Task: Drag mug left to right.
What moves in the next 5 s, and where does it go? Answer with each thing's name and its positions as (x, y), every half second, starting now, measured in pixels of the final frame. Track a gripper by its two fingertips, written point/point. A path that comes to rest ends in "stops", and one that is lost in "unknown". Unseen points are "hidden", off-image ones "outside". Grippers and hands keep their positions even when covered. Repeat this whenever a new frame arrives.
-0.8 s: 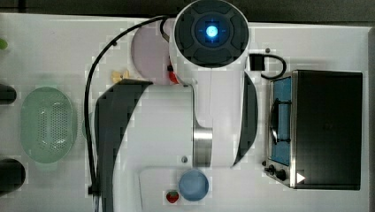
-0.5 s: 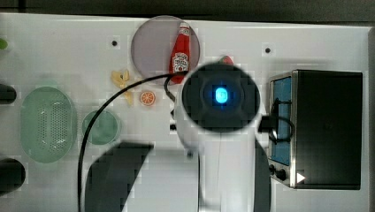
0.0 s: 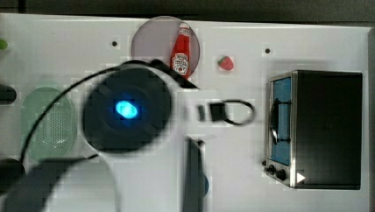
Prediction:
green mug: hidden hidden hidden hidden (101, 127) (101, 127) (104, 127) (116, 126) (130, 124) (143, 122) (161, 119)
gripper: (188, 137)/(155, 111) (130, 135)/(100, 125) (122, 132)/(94, 128) (129, 129)/(104, 128) (133, 137)/(109, 137) (122, 135)/(111, 136) (127, 131)/(119, 131) (142, 130)/(134, 129) (156, 126)/(148, 126) (168, 125)/(160, 124) (185, 122)/(177, 122)

